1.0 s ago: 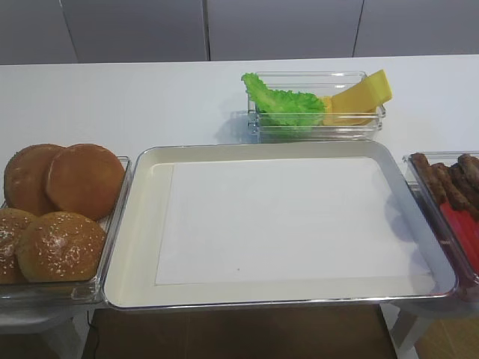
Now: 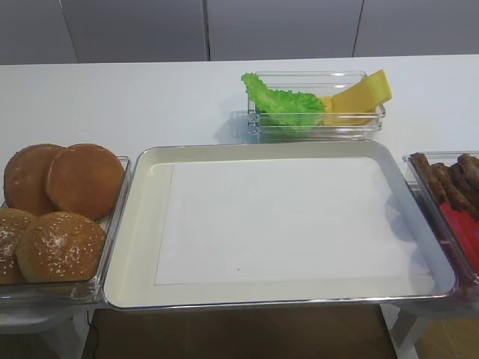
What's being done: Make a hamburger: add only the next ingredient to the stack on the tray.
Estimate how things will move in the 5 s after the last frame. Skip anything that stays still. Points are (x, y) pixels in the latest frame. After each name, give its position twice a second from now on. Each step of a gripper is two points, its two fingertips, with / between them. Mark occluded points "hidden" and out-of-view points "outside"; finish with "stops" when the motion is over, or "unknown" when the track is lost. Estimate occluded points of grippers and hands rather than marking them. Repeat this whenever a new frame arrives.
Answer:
bottom bun half: (40, 180) (40, 180) (40, 180) (40, 180) (40, 180) (39, 176) (37, 163) (43, 111) (102, 75) (212, 134) (262, 172)
plain brown bun half: (85, 182) (85, 182) (85, 182) (85, 182) (85, 182) (84, 182) (80, 182) (76, 184) (71, 188) stops
black robot gripper: outside outside outside (35, 149)/(24, 153) (42, 158)/(32, 161) (40, 157)/(32, 158) (36, 142)/(29, 144) (36, 90)/(31, 92) (98, 56)/(92, 58) (223, 138)/(215, 127) (297, 221)/(288, 183)

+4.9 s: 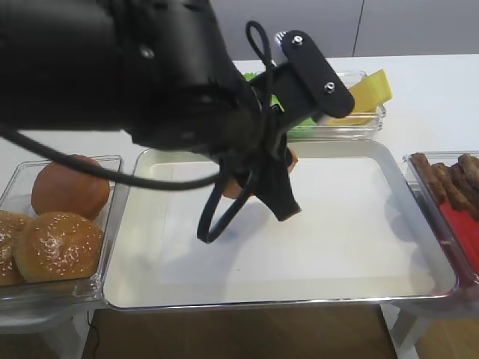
bottom bun half: (257, 168) (280, 186) (284, 200) (289, 206) (295, 212) (298, 215) stops
black robot gripper: (290, 213)/(281, 176) (316, 244)/(307, 205) (320, 253)/(307, 215) (327, 261)/(320, 223) (334, 269)/(337, 230) (323, 259)/(331, 219) (290, 225)/(297, 187) (158, 143)/(158, 110) outside outside outside

